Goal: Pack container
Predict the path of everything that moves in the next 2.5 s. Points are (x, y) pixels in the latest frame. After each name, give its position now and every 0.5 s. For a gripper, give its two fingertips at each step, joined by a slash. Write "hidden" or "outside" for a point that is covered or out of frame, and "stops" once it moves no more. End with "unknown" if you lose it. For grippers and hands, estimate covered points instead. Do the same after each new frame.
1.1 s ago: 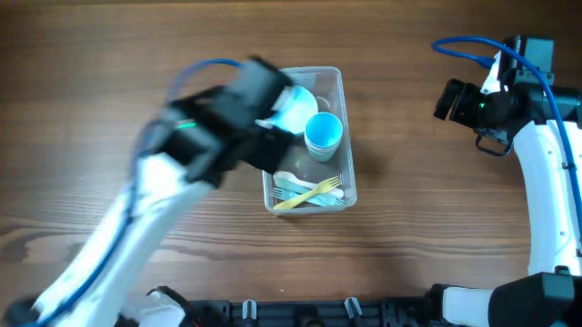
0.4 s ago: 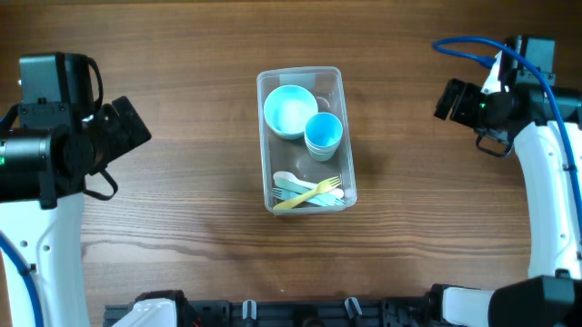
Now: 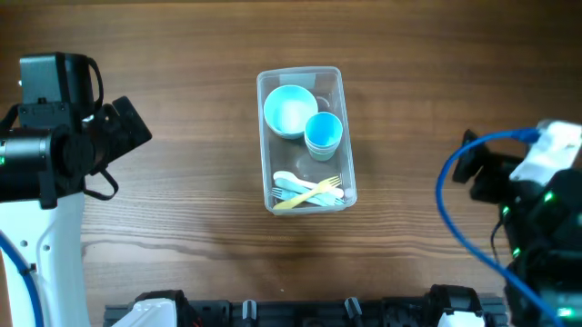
left gripper: (148, 136)/(125, 100) (148, 136)/(125, 100) (148, 136)/(125, 100) (141, 163)/(162, 141) (133, 193)/(202, 186) (141, 195)/(210, 190)
right gripper: (468, 131)/(538, 127) (423, 176)/(499, 183) (417, 183)/(494, 191) stops

